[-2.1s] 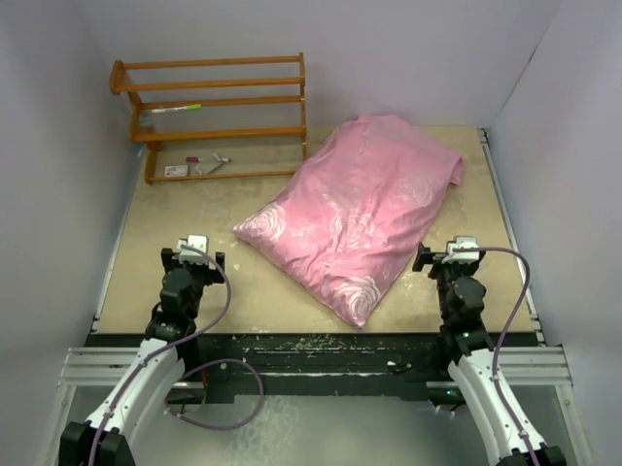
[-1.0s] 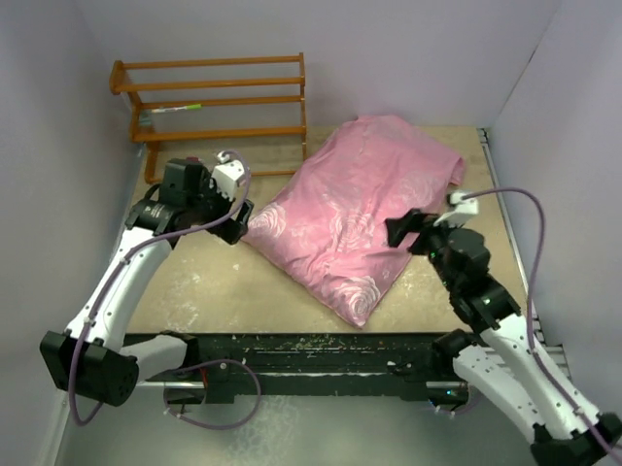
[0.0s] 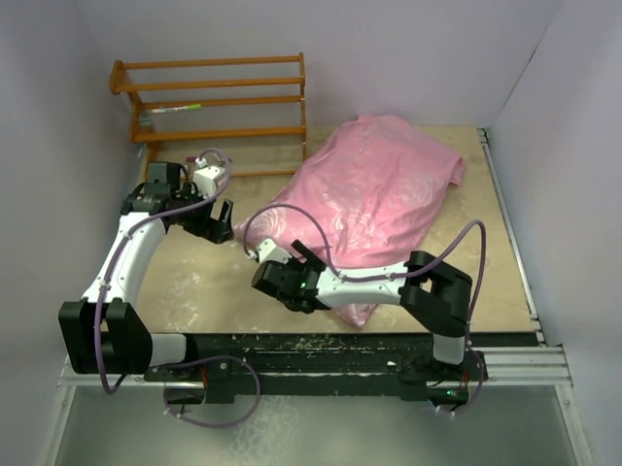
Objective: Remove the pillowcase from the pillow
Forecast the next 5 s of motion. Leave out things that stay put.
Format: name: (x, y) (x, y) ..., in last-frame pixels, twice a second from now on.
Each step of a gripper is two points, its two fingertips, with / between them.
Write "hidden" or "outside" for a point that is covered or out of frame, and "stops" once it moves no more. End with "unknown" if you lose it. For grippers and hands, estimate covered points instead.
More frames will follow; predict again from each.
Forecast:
pink pillowcase: (356, 212) (355, 210) (341, 210) (326, 216) (328, 211) (317, 176) (272, 153) (251, 156) (229, 161) stops
robot's left gripper: (207, 224)/(233, 237) (220, 222)/(242, 242) (231, 196)/(245, 238) (245, 198)/(244, 237) (284, 199)/(284, 199) (278, 138)/(278, 139) (219, 94)/(220, 95) (188, 106)/(189, 106) (171, 110)/(172, 110) (171, 115)/(172, 116) (170, 118)/(172, 119)
robot's right gripper: (292, 279)/(314, 257) (318, 247)/(319, 246) (285, 221)/(286, 221) (266, 236)/(266, 236) (283, 218)/(291, 210) (426, 195)/(458, 168) (342, 230)/(377, 205) (324, 221)/(353, 201) (308, 228)/(316, 219) (306, 202)/(320, 187) (304, 245)/(323, 222)

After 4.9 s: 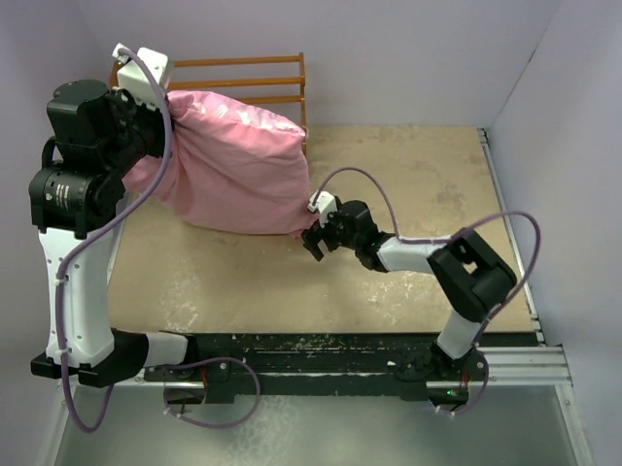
pink pillowcase: (227, 164) (222, 165) (233, 165) (374, 167) (385, 175) (350, 181) (318, 202) (281, 230) (269, 225) (277, 222) (300, 200)
cream pillow with yellow trim: hidden hidden hidden (397, 169) (392, 177) (356, 183) (323, 205) (285, 236) (273, 231) (280, 228) (302, 203)
robot's left gripper: (171, 118)/(172, 118) (168, 120)/(169, 121) (168, 123)/(169, 123) (172, 162)/(210, 181) (237, 148)/(263, 184) (284, 169)/(298, 199) (269, 181)/(269, 181) (242, 174)/(242, 174) (241, 171)/(241, 171) (240, 168)/(240, 168) (230, 174)/(253, 207)
robot's right gripper: (304, 244)/(324, 220) (287, 218)/(297, 204) (305, 204)/(305, 204) (380, 111)/(381, 110) (320, 147)/(321, 147) (277, 153)/(277, 153) (286, 162)/(305, 138) (351, 213)/(377, 174) (288, 282)/(302, 241) (309, 232)/(309, 232) (312, 162)/(312, 162)

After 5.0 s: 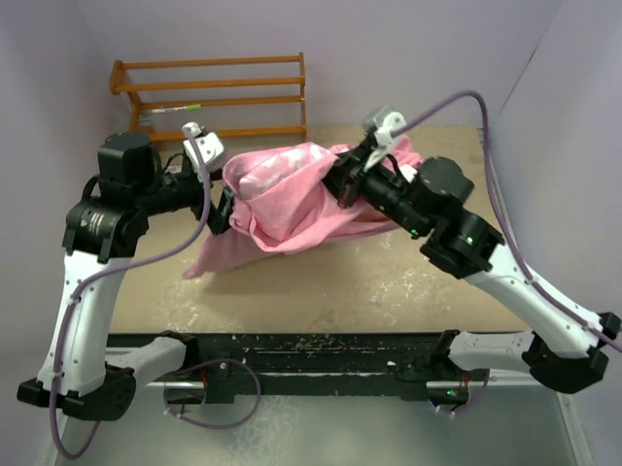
pink pillowcase: (301, 199) (272, 199) (258, 197) (256, 201) (260, 223) (259, 216) (259, 199) (258, 206) (253, 210) (243, 212) (243, 219)
cream pillow with yellow trim: (303, 202) (274, 202) (262, 201) (263, 208) (268, 230) (265, 224) (264, 207) (262, 213) (257, 216) (247, 217) (247, 223)
robot's left gripper: (230, 175)/(253, 209) (196, 177)/(227, 223) (200, 167)/(230, 219) (210, 143)/(237, 188) (245, 187)/(247, 192) (250, 185)/(250, 185) (249, 170)/(249, 171) (244, 181)/(244, 181) (243, 185)/(244, 185) (232, 177)/(248, 193) (244, 177)/(248, 181)
robot's right gripper: (308, 161)/(308, 161) (269, 144)/(270, 144) (254, 129)/(254, 129) (245, 151)/(245, 151) (251, 170)/(252, 170) (315, 203)/(335, 172) (289, 250)/(304, 218) (301, 219)/(316, 188) (298, 235)/(310, 202) (285, 208)/(286, 207) (296, 213)/(297, 212)

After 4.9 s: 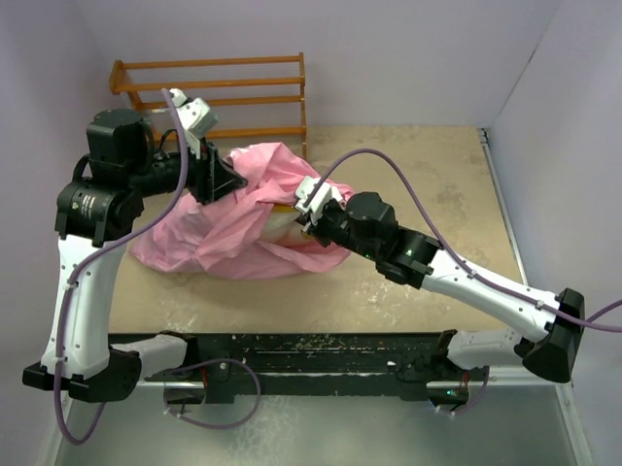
pink pillowcase: (243, 218) (247, 221) (249, 219) (272, 229) (281, 225) (318, 202) (370, 179) (345, 176) (330, 175) (327, 174) (310, 170)
cream pillow with yellow trim: (247, 222) (251, 225) (258, 221) (275, 218) (286, 210) (315, 190) (348, 176) (324, 181) (309, 183) (307, 181) (295, 177)
robot's left gripper: (242, 174)/(248, 180) (244, 189)/(244, 189) (200, 153)/(200, 153) (216, 217)/(216, 217) (193, 163)/(224, 206) (229, 160)/(246, 207) (271, 155)/(282, 202) (277, 195)/(285, 240) (268, 182)/(287, 220) (274, 191)/(277, 195) (263, 196)/(263, 196)
robot's right gripper: (296, 214)/(296, 213) (303, 211)/(303, 210) (335, 215)/(336, 214) (344, 200)/(345, 199) (359, 176)/(360, 175) (414, 122)/(416, 122) (318, 165)/(319, 164) (301, 189)/(301, 188) (294, 189)/(295, 188) (294, 195)/(299, 191) (358, 139)/(386, 127)

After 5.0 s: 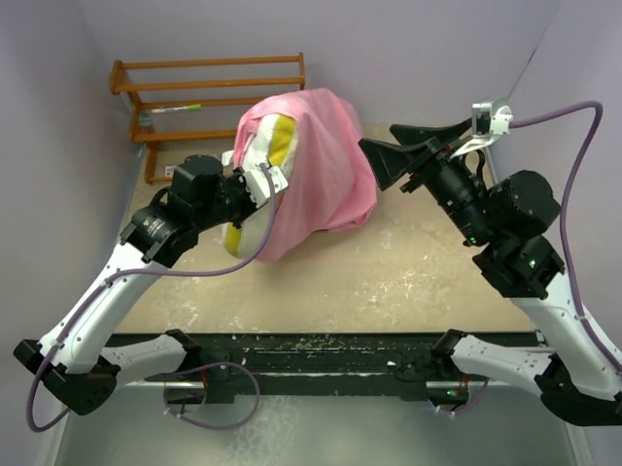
pink pillowcase: (309, 170) (325, 211) (340, 228) (348, 240) (359, 245) (353, 252) (349, 252) (346, 238) (340, 196) (359, 213) (368, 228)
cream pillow with yellow trim: (294, 177) (301, 210) (303, 219) (300, 224) (301, 223) (295, 225) (290, 223) (279, 205) (248, 153) (225, 158) (220, 167)
robot's left gripper: (262, 196)/(262, 196) (260, 204)/(260, 204) (253, 211)/(253, 212) (252, 214)/(252, 214) (252, 209)/(252, 209) (246, 203)/(246, 203) (240, 204)/(240, 204) (239, 203)/(239, 203) (199, 116)/(199, 116) (148, 96)/(148, 96) (154, 112)/(154, 112)
robot's right gripper: (358, 137)/(386, 124) (307, 173)/(332, 165) (345, 179)/(372, 179) (358, 212)/(381, 216) (385, 202)/(411, 211) (371, 213)/(390, 222) (402, 184)/(424, 198) (391, 235)/(397, 240) (437, 177)/(438, 177) (499, 168)/(499, 169) (513, 169)/(514, 171)

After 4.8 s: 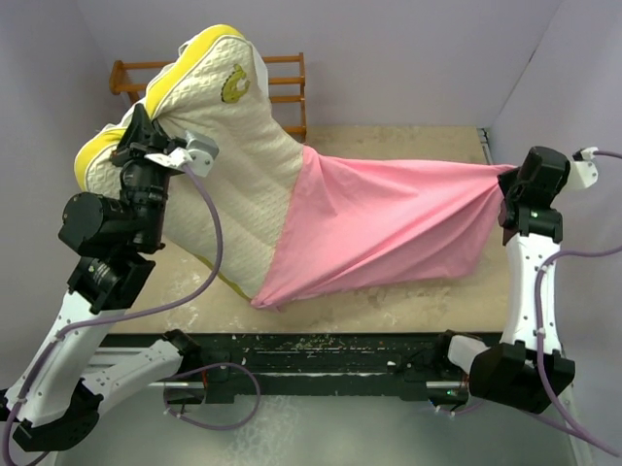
pink pillowcase: (373, 225) (358, 235) (352, 241) (331, 244) (336, 243) (361, 244) (372, 247) (377, 242) (377, 229) stops
cream pillow with yellow trim: (212, 163) (237, 175) (240, 179) (211, 156) (193, 132) (224, 163) (248, 168) (230, 197) (215, 226) (203, 224) (202, 224)
robot's left gripper: (143, 104)/(143, 104) (203, 126)/(203, 126) (213, 129)/(213, 129) (168, 90)/(168, 90) (134, 65)/(134, 65) (185, 93)/(185, 93) (229, 88)/(229, 88) (161, 164)/(161, 164) (147, 191)/(175, 220) (171, 183)/(207, 197) (188, 238)/(220, 246)
robot's right gripper: (514, 174)/(514, 174) (411, 154)/(433, 166) (341, 196)/(368, 187) (326, 210)/(345, 202) (369, 215)/(379, 220) (425, 159)/(439, 170) (414, 161)/(435, 173) (407, 193)/(429, 203) (396, 206)/(424, 217) (443, 193)/(475, 211) (462, 228)/(494, 248)

